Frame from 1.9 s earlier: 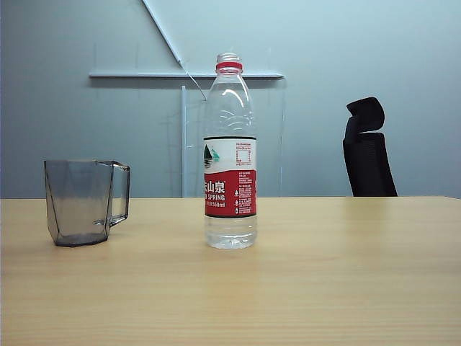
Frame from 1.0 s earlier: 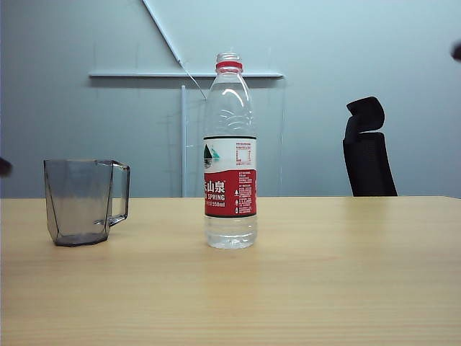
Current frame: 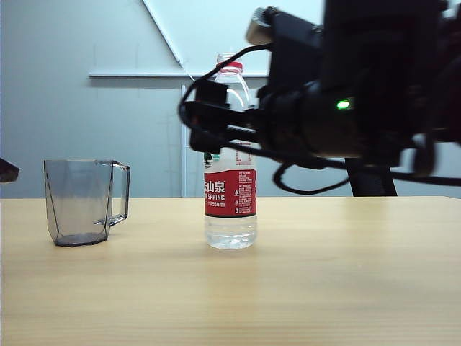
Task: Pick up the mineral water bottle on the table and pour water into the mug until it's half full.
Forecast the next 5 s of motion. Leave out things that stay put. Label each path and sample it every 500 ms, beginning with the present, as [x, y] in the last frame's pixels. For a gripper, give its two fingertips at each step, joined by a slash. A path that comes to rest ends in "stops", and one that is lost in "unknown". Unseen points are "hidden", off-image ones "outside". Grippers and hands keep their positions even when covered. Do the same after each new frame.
clear water bottle with red label: [230, 155] [231, 155] [231, 155] [230, 155] [228, 155] [212, 145] [176, 140] [164, 143] [158, 145] [157, 148] [158, 151]
robot's left gripper: [16, 177]/[16, 177] [17, 178]/[17, 178] [16, 178]/[16, 178] [16, 178]/[16, 178] [16, 172]/[16, 172] [12, 146]/[12, 146] outside outside stops
robot's right gripper: [203, 130]/[264, 141] [200, 151]/[257, 156] [203, 165]/[259, 169] [191, 165]/[246, 169] [205, 166]/[237, 168] [199, 164]/[231, 162] [161, 158]/[189, 146] [154, 161]/[178, 143] [155, 167]/[172, 144] [162, 172]/[174, 146] [166, 177]/[174, 149]

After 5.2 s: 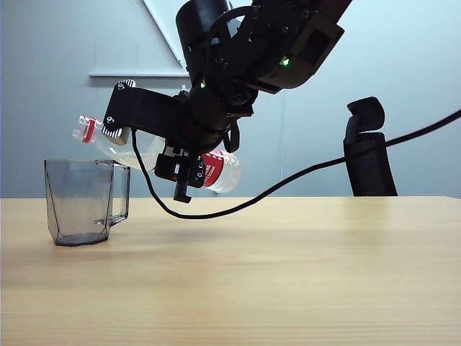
clear water bottle with red label: [158, 152] [164, 150] [170, 148] [174, 146] [177, 143] [177, 139] [177, 138] [178, 137] [179, 134] [173, 124] [188, 90]
robot's right gripper: [167, 175]/[173, 146] [175, 168]/[178, 139] [180, 164]/[180, 134] [186, 163]/[184, 133] [189, 162]/[186, 133] [189, 154]/[187, 125] [190, 154]/[187, 124] [190, 154]/[187, 124] [189, 154]/[192, 125] [177, 149]/[190, 122] [175, 105]/[206, 100]

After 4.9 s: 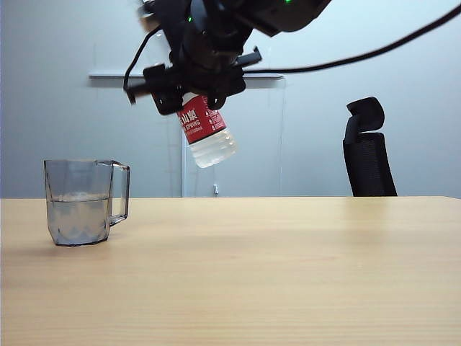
clear water bottle with red label: [189, 81] [187, 118] [213, 142] [221, 148] [223, 153] stops
robot's right gripper: [175, 105]/[205, 96] [169, 134]/[201, 139] [192, 151]/[225, 159] [198, 158]/[235, 161] [191, 161]/[245, 165] [195, 154]/[257, 157] [199, 140]/[267, 143] [218, 82]/[240, 86] [242, 34]/[242, 35] [251, 37]/[251, 37] [347, 21]/[348, 21]

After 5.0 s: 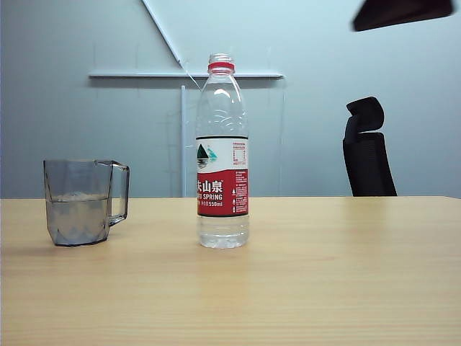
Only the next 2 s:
robot's right gripper: [360, 19]/[360, 19] outside outside outside outside

